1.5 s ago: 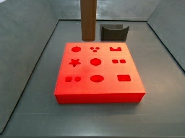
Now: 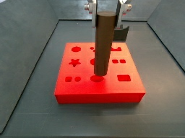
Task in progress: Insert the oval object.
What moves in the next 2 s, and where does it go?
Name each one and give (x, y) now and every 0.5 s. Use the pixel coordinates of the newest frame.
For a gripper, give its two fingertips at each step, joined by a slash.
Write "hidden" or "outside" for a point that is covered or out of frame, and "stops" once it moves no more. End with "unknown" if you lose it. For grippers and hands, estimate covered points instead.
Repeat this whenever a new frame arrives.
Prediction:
brown oval peg: (103, 43) (101, 48) (100, 53) (100, 53) (103, 60)
robot gripper: (95, 27)/(117, 28) (92, 32)/(114, 33) (91, 39)/(112, 40) (91, 39)/(112, 40) (95, 46)/(115, 46)

